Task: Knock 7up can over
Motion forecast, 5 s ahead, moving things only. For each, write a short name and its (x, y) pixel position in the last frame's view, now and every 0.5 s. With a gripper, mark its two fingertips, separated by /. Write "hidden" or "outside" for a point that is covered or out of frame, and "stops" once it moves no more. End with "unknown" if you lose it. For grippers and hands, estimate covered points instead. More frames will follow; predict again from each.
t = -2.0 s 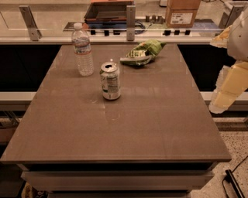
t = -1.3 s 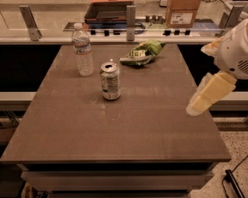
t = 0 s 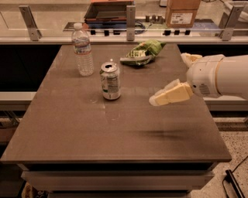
silver and green 7up can: (110, 81) (110, 81) (110, 81) (110, 81) (110, 81) (110, 81) (110, 81) (111, 81) (111, 79) (113, 78) (116, 78)
robot gripper with yellow fingers: (152, 101)/(183, 56) (147, 102)/(178, 56) (134, 102)/(163, 59) (121, 102)/(149, 63) (111, 101)/(139, 63) (105, 98)/(133, 62) (103, 95)/(128, 63) (103, 89)/(120, 67) (104, 84)/(115, 69) (106, 83)/(117, 68) (109, 84)/(120, 68)

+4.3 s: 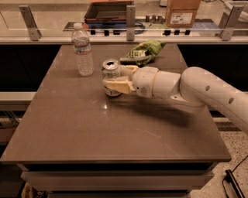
silver and green 7up can: (112, 78) (115, 78) (119, 78) (123, 79) (127, 79) (132, 78) (137, 78) (140, 79) (142, 81) (139, 84) (133, 85)
robot gripper with yellow fingers: (104, 83)/(116, 68) (108, 83)/(119, 68) (112, 84)/(122, 68) (116, 84)/(125, 68) (119, 84)/(128, 68) (125, 83)/(133, 68) (130, 84)/(137, 68) (133, 85)/(139, 70) (134, 89)/(139, 72) (132, 92)/(137, 75) (126, 93)/(131, 76)

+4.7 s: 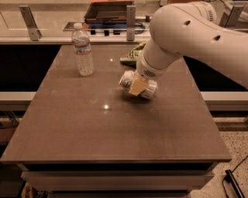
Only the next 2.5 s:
silver and green 7up can: (138, 85) (131, 85) (124, 85) (120, 85) stops
robot gripper with yellow fingers: (131, 93)/(136, 76) (124, 93)/(129, 76) (117, 93)/(121, 75) (112, 93)/(117, 75) stops

